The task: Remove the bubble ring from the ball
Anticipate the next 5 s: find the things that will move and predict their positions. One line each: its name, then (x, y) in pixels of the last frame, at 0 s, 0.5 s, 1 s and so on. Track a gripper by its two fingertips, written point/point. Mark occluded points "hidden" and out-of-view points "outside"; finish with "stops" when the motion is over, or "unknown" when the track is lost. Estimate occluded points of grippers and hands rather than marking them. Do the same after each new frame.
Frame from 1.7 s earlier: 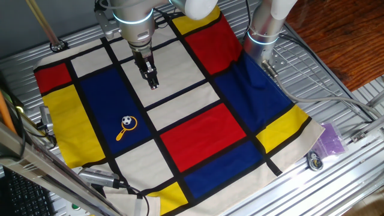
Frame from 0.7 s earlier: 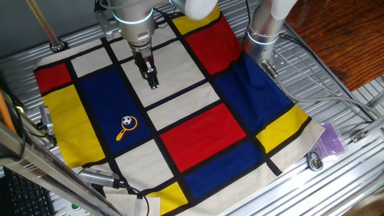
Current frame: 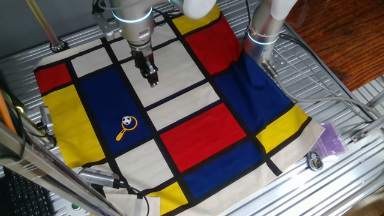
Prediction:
gripper: (154, 87)/(142, 68) (153, 83)/(145, 75) (147, 81)/(147, 81) (132, 92)/(132, 92) (127, 100)/(127, 100) (126, 108)/(126, 108) (126, 108)/(126, 108) (127, 108)/(127, 108) (126, 108)/(126, 108) (125, 109)/(125, 109) (127, 115)/(122, 111)

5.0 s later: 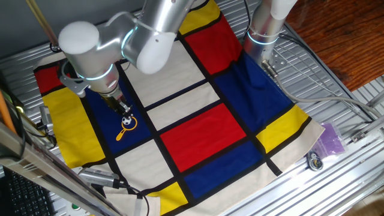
small soccer ball: (127, 121) (127, 121) (128, 121) (129, 121) (132, 121) (135, 122) (136, 122) (136, 122) (136, 122) (140, 125) (144, 128)
gripper: (127, 117)/(121, 112) (129, 121)/(122, 115) (129, 123)/(122, 117) (130, 121)/(124, 117) (136, 123)/(131, 118) (138, 124)/(134, 119) (139, 124)/(134, 119) (138, 123)/(133, 118) (139, 123)/(133, 119) (148, 128)/(143, 123) (148, 131)/(143, 126)

